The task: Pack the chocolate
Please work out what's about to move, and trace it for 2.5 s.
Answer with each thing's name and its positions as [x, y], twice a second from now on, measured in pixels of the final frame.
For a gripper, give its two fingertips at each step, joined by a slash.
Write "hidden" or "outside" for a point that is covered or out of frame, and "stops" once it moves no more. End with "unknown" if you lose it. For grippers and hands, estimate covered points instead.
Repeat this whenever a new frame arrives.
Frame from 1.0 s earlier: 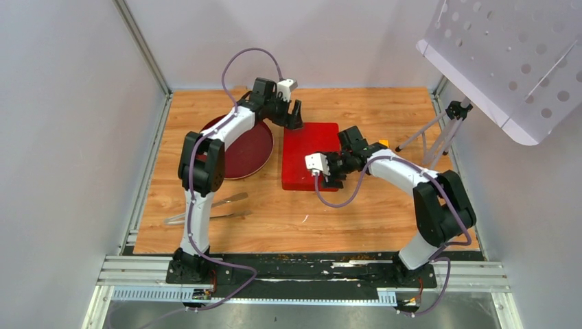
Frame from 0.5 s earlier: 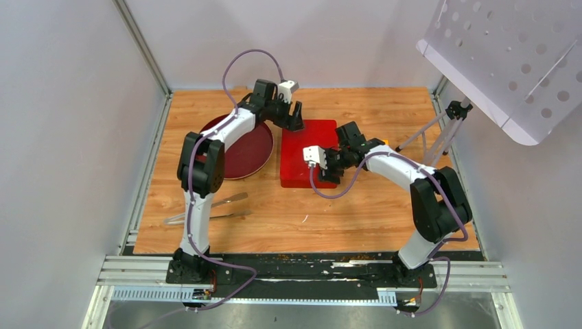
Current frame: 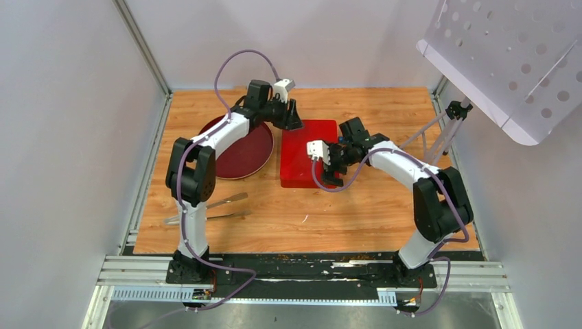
robot's left gripper: [297, 123]/[304, 126] [297, 123]/[300, 124] [295, 130]/[295, 130] [290, 122]/[296, 124] [288, 154]/[291, 154] [262, 104]/[280, 113]
robot's right gripper: [324, 183]/[322, 160] [327, 119]/[327, 119] [323, 127]/[323, 126] [327, 121]/[327, 120] [325, 153]/[325, 153] [344, 127]/[355, 119]

